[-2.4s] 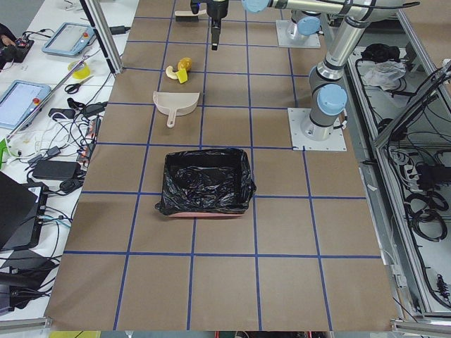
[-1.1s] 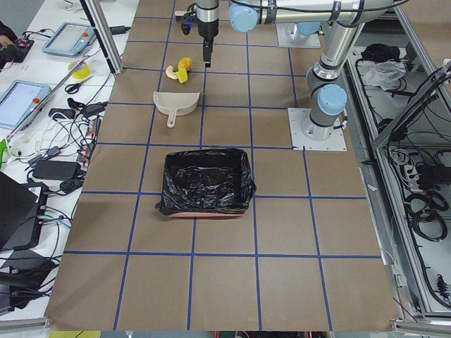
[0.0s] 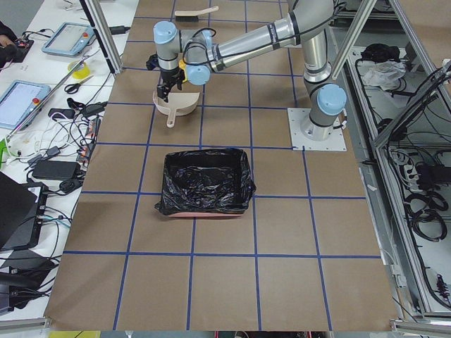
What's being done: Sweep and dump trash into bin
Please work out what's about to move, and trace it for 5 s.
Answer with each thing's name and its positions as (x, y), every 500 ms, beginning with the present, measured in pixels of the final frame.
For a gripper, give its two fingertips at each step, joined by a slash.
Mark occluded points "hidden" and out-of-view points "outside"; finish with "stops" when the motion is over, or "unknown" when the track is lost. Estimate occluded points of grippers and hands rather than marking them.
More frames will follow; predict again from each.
beige hand brush with black bristles: (193, 14) (193, 14) (193, 14) (193, 14) (193, 14) (193, 14) (193, 14) (193, 14) (190, 14) (188, 15) (187, 25)
robot's left gripper: (170, 100)/(181, 88) (157, 114)/(175, 107) (158, 115)/(176, 114) (166, 116)/(184, 118) (167, 118)/(184, 119) (170, 120)/(178, 120) stops
robot's right gripper: outside (210, 3)/outside (211, 10)/(209, 2) (212, 14)/(210, 6) (213, 15)/(211, 8) (213, 16)/(211, 10) (212, 15)/(211, 10) (212, 15)/(211, 11) (212, 14)/(211, 12) (207, 13)/(207, 11) (204, 27)/(204, 24)

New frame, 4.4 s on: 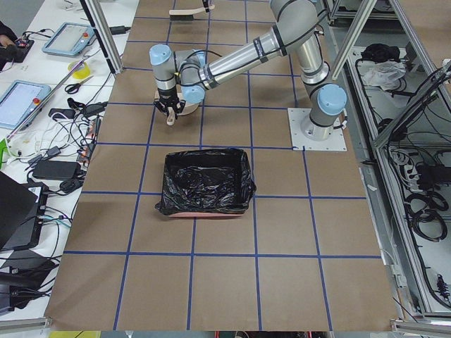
beige hand brush with black bristles: (188, 13) (187, 24) (186, 34) (186, 45) (186, 55) hidden hidden hidden hidden (192, 89) hidden
yellow sponge: hidden hidden hidden hidden hidden hidden (179, 90) (178, 94) (177, 100) (175, 105) (175, 105)
robot's right gripper: (208, 13)/(208, 11) (204, 25)/(204, 22) (206, 38)/(207, 35) (207, 50)/(208, 47) (206, 56)/(206, 53) (203, 62)/(204, 59) (203, 69)/(204, 65) (204, 79)/(206, 76) (206, 87)/(207, 84) (209, 95)/(210, 92) (206, 91)/(208, 89)

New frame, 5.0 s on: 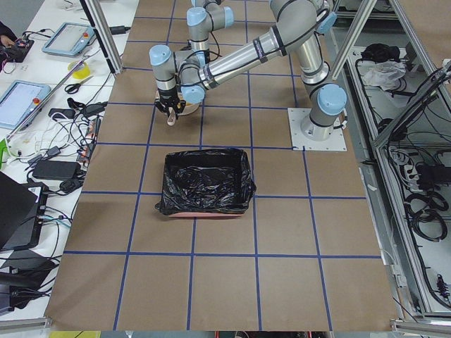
beige dustpan: (177, 103) (176, 101) (182, 107) (189, 115) (196, 136) (204, 164) (208, 182) (207, 192) (197, 172) (184, 144) (174, 121)
beige hand brush with black bristles: hidden hidden hidden (190, 5) (191, 6) (193, 8) (194, 9) (195, 12) stops
curved croissant piece: hidden hidden hidden hidden hidden hidden (208, 172) (195, 184) (191, 187) stops
orange-yellow potato-like lump: (183, 101) (183, 99) (192, 106) (202, 113) (210, 129) (217, 149) (217, 162) (195, 172) (190, 173) stops
yellow sponge: (175, 105) (175, 104) hidden hidden hidden hidden (201, 180) hidden hidden hidden (203, 201)
robot's left gripper: (170, 119)/(177, 119) (170, 117)/(177, 117) (177, 113)/(184, 113) (185, 128)/(193, 127) (195, 163)/(204, 161) (202, 188)/(213, 185) (209, 206)/(220, 203) (204, 206)/(216, 203) (188, 191)/(200, 189) (152, 150)/(163, 152) (151, 130)/(160, 132)
robot's right gripper: (207, 92)/(208, 89) (199, 69)/(200, 66) (200, 25)/(201, 22) (209, 6)/(210, 3) (213, 4)/(213, 1) (214, 7)/(215, 4) (213, 11)/(213, 8) (213, 13)/(214, 11) (213, 15)/(213, 12) (213, 15)/(213, 12) (211, 10)/(212, 2)

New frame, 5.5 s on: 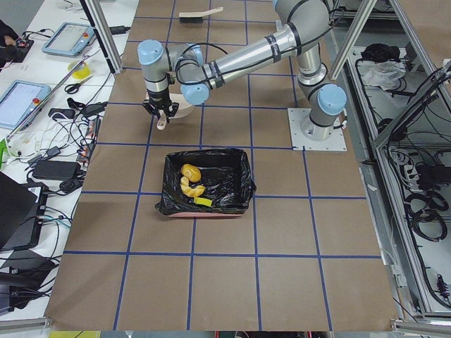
robot's left gripper: (161, 121)/(168, 121) (166, 116)/(172, 117) (165, 119)/(172, 119) (166, 119)/(173, 120) (168, 120)/(175, 121) (161, 117)/(178, 119) (161, 101)/(182, 102) (177, 80)/(198, 77) (196, 75)/(213, 66) (211, 74)/(216, 61) (214, 64)/(214, 50)

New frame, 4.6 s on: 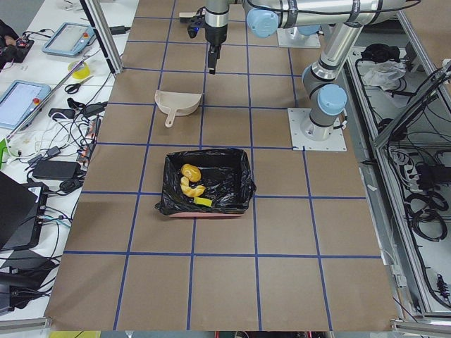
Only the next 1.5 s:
robot's left gripper: (212, 74)/(216, 60) (214, 63)/(214, 49) (211, 59)/(211, 45) (208, 59)/(209, 46)

